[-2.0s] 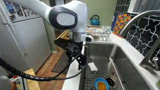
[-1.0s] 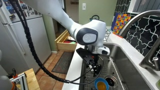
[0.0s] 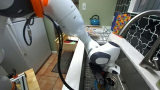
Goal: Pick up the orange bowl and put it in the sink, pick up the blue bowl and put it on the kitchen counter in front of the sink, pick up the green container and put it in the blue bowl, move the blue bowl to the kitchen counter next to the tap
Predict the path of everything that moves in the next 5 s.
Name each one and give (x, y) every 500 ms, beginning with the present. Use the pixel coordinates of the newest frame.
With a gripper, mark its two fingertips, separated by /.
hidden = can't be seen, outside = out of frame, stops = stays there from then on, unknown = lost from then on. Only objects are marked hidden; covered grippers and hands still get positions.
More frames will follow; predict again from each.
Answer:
orange bowl: (102, 86) (102, 86) (102, 86) (102, 86) (102, 86) (103, 81) (101, 73) (98, 73) (97, 75) (97, 75) hidden
gripper: (102, 87)/(97, 78) (100, 86)/(99, 83) (101, 85)/(99, 81) (100, 83)/(98, 81) (100, 83)/(99, 82) (101, 78)/(101, 78) (98, 68)/(98, 68) (95, 70)/(94, 70) (104, 73)/(99, 69) outside/(99, 82) outside/(98, 89)

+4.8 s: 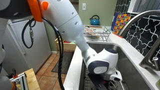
blue bowl: hidden hidden hidden hidden hidden hidden hidden hidden (96, 67) (90, 64) (84, 60)
gripper: outside/(98, 87) outside outside/(99, 87) outside/(97, 86) outside/(98, 83) outside/(98, 82) (99, 88)/(98, 85) (101, 85)/(101, 84) (99, 75)/(98, 74) (96, 64)/(96, 63) (87, 59)/(87, 58)

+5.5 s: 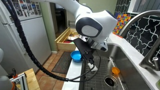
gripper: (82, 61)/(81, 60) (85, 61)/(82, 56) (91, 62)/(86, 54) (112, 60)/(100, 51) (136, 64)/(116, 55) outside/(135, 51) outside outside outside outside outside

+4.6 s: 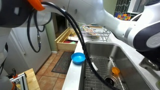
green soap bottle: (159, 83) hidden hidden (154, 52) (131, 49) (110, 46) (98, 45) (86, 44) (79, 44) (78, 47) (78, 49)
gripper: outside outside outside outside (145, 45)/(131, 40) (114, 42)/(104, 39) (108, 41)/(99, 37) (90, 36)/(82, 33) (84, 41)/(76, 39) (85, 42)/(77, 41) (83, 45)/(75, 44)

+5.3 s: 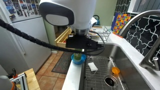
blue bowl: (79, 58) (79, 58) (79, 58) (79, 58) (79, 58) (79, 58) (79, 58) (79, 58) (79, 58) (80, 58) (82, 59)
green soap bottle: (78, 50) (78, 50) (78, 50) (78, 50) (78, 50) (78, 50) (78, 50) (78, 50) (78, 49) (80, 49) (81, 49)
gripper: (83, 45)/(75, 45) (85, 45)/(73, 44) (87, 35)/(75, 33) (89, 30)/(76, 28) (96, 38)/(83, 34) (99, 56)/(87, 48) (94, 63)/(85, 55) (91, 65)/(83, 58) (86, 64)/(83, 61) (85, 63)/(84, 63) (86, 63)/(86, 62)

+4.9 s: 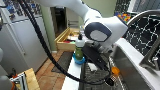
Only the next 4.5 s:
blue bowl: (80, 58) (91, 62) (103, 66) (116, 71) (128, 76) (139, 79) (142, 83) (151, 81) (154, 82) (153, 83)
green soap bottle: (80, 49) (91, 50) (102, 52) (116, 57) (129, 60) hidden hidden (152, 65) (151, 65) (145, 66)
gripper: (85, 63)/(85, 63) (96, 66)/(96, 65) (109, 73)/(108, 72) (117, 75)/(116, 74) (135, 88)/(135, 88) outside/(143, 89) (146, 89)/(146, 89) outside/(151, 89) outside (147, 88)/(147, 87)

